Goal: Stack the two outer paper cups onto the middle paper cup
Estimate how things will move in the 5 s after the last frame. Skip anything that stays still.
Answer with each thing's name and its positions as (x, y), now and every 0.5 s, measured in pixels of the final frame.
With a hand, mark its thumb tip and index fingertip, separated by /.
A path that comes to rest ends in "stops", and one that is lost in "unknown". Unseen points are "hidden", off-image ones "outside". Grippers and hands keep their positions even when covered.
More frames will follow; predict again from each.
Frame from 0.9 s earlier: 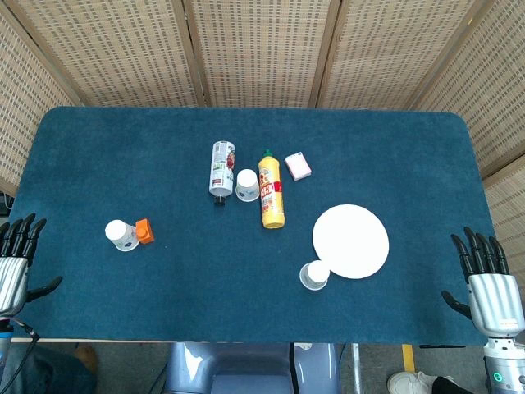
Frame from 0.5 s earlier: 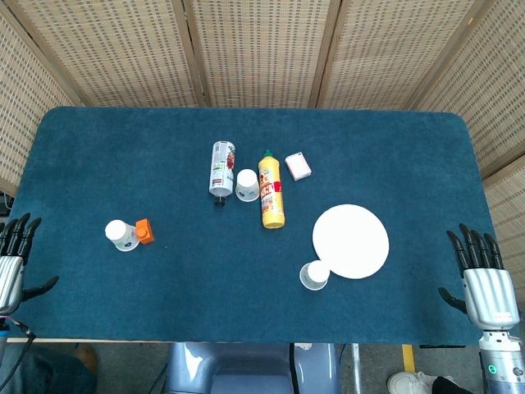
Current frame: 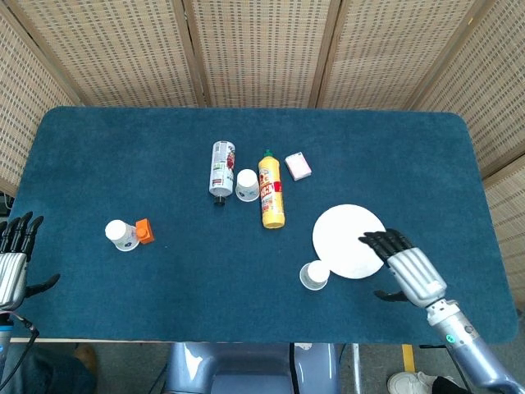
white paper cup: (315, 275) (315, 275) (315, 275) (312, 273) (294, 223) (268, 175) (255, 173) (248, 172) (247, 180) stops
left robot hand: (59, 275)/(43, 217) (60, 273)/(43, 214) (57, 275)/(40, 216) (57, 275)/(40, 216) (59, 272)/(42, 214) (57, 268)/(39, 209) (54, 264)/(35, 207) (52, 263)/(33, 206) (53, 263)/(33, 206) (59, 265)/(42, 208) (84, 265)/(81, 208)
right robot hand: (375, 292)/(359, 238) (328, 292)/(309, 256) (324, 289)/(308, 259) (319, 283)/(308, 259) (302, 235)/(292, 209) (272, 186)/(265, 159) (257, 182)/(253, 157) (249, 180)/(245, 155) (253, 185)/(244, 138) (293, 186)/(276, 131) (378, 233)/(368, 179)

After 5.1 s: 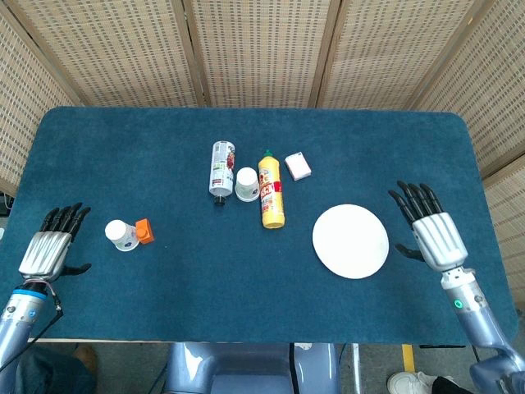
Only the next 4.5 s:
white paper cup: (122, 235) (122, 235) (122, 236) (136, 219) (174, 179) (219, 157) (234, 171) (246, 172) (247, 181) (247, 181)
left robot hand: (90, 265)/(90, 208) (112, 249)/(125, 203) (117, 248)/(126, 217) (134, 231)/(141, 207) (173, 191)/(179, 165) (217, 169)/(224, 144) (234, 181)/(242, 157) (243, 182)/(254, 152) (243, 183)/(262, 130) (226, 171)/(242, 111)
right robot hand: (396, 245)/(389, 191) (401, 270)/(399, 216) (403, 267)/(403, 212) (408, 264)/(411, 208) (416, 258)/(423, 202) (426, 252)/(437, 196) (430, 251)/(445, 193) (434, 250)/(451, 192) stops

